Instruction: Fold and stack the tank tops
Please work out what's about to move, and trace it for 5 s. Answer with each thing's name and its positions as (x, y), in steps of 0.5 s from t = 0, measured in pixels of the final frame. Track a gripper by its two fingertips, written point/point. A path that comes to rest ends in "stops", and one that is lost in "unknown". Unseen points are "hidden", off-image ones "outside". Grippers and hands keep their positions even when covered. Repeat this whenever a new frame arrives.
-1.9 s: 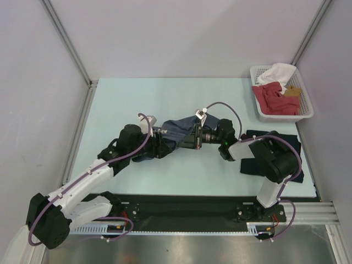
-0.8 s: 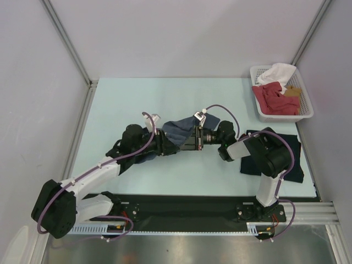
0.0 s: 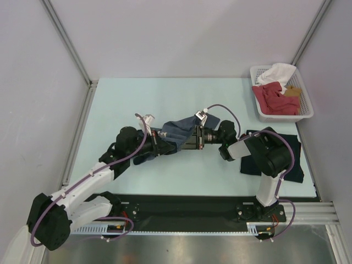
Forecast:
robot's left gripper: (173, 147)/(173, 147) (170, 149)/(177, 150) (173, 150)/(179, 152) (177, 151)/(178, 152) (176, 149)/(176, 149) (173, 149)/(177, 152) (171, 148)/(179, 151) (176, 149)/(181, 151) (182, 147)/(182, 147) (176, 146)/(176, 146) (147, 146)/(147, 146)
robot's right gripper: (179, 147)/(179, 147) (179, 146)/(179, 146) (179, 146)/(179, 146) (179, 146)/(179, 146) (180, 146)/(180, 146) (180, 145)/(180, 145) (180, 146)/(180, 146) (180, 146)/(180, 146) (181, 145)/(181, 145) (182, 145)/(182, 145) (190, 133)/(195, 131)

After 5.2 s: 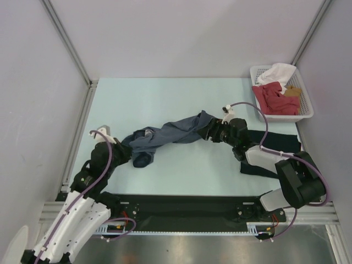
blue-grey tank top: (167, 137) (161, 141) (161, 143) (165, 144) (166, 149) (167, 150) (167, 150) (168, 149) (170, 135) (169, 111) (171, 118)
robot's left gripper: (130, 148)/(130, 148) (117, 144)/(117, 144) (119, 144)/(119, 144) (116, 135)/(116, 135) (115, 134)/(115, 134) (116, 135)/(116, 135) (115, 135)/(115, 135) (115, 134)/(115, 134) (111, 116)/(111, 116) (104, 76)/(104, 76) (48, 125)/(48, 125)
robot's right gripper: (197, 131)/(205, 132) (198, 116)/(209, 118) (202, 128)/(202, 128) (223, 155)/(223, 155) (213, 160)/(222, 160) (200, 150)/(206, 150) (195, 149)/(203, 149) (203, 140)/(203, 140) (225, 98)/(225, 98) (234, 61)/(234, 61) (292, 106)/(292, 106)

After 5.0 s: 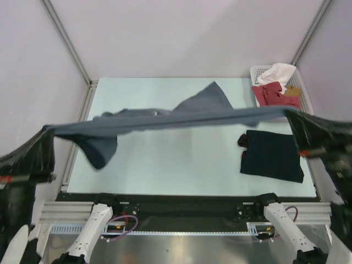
blue-grey tank top: (171, 118) (171, 162) (179, 144) (183, 125) (183, 125) (183, 127) (182, 127) (181, 127) stops
robot's left gripper: (51, 121)/(51, 121) (106, 85)/(106, 85) (141, 101)/(141, 101) (151, 87)/(151, 87) (147, 88)/(158, 81) (132, 107)/(146, 99) (129, 148)/(143, 140) (120, 149)/(130, 138) (99, 141)/(109, 128) (115, 128)/(130, 118) (133, 153)/(149, 147)
robot's right gripper: (287, 103)/(287, 103) (253, 78)/(253, 78) (225, 93)/(225, 93) (229, 77)/(229, 77) (223, 74)/(231, 81) (232, 98)/(239, 103) (236, 140)/(244, 145) (237, 151)/(243, 156) (234, 155)/(240, 160) (231, 160)/(235, 163) (236, 166)/(236, 166)

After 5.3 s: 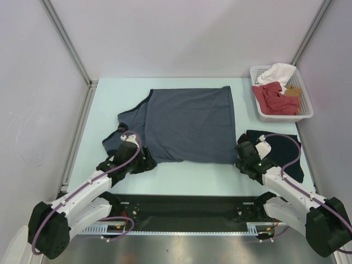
blue-grey tank top: (179, 127) (179, 127) (179, 128) (178, 130) (177, 134) stops
robot's left gripper: (143, 167)/(156, 164) (152, 165)/(162, 162) (153, 161)/(153, 161) (150, 164)/(150, 164) (144, 173)/(144, 173) stops
robot's right gripper: (239, 163)/(239, 163) (239, 163)/(239, 163) (240, 163)/(240, 163) (241, 165)/(241, 165) (244, 161)/(244, 161) (231, 153)/(238, 157) (224, 125)/(229, 127) (223, 125)/(228, 127) (225, 129)/(225, 129) (235, 127)/(235, 127) (233, 124)/(237, 125)

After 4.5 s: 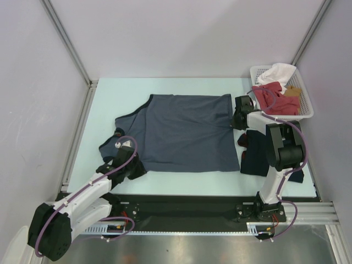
robot's right gripper: (234, 127)/(234, 127) (233, 125)/(237, 127) (229, 100)/(232, 102) (225, 104)/(228, 105) (227, 105)/(227, 105) (233, 94)/(233, 94) (230, 95)/(235, 98) (234, 104)/(240, 107) (239, 156)/(245, 160) (235, 166)/(242, 172) (234, 167)/(234, 167)

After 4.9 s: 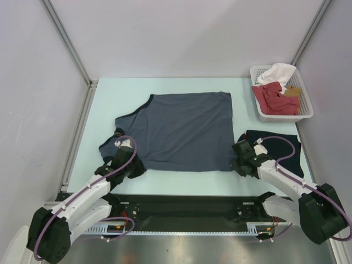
blue-grey tank top: (177, 133) (177, 132) (177, 130) (177, 129) (177, 126) (177, 124) stops
robot's left gripper: (144, 170)/(144, 170) (144, 170)/(144, 170) (144, 167)/(144, 167) (145, 161)/(145, 161) (145, 149)/(145, 149) (146, 142)/(146, 142) (146, 136)/(146, 136) (146, 136)/(146, 136) (136, 130)/(151, 126) (132, 151)/(148, 144) (125, 162)/(137, 150)
robot's right gripper: (233, 166)/(236, 169) (232, 168)/(232, 168) (242, 154)/(242, 154) (242, 150)/(242, 150) (241, 138)/(241, 138) (239, 130)/(239, 130) (237, 124)/(237, 124) (233, 121)/(233, 121) (238, 123)/(244, 127) (233, 140)/(240, 146) (233, 141)/(233, 141)

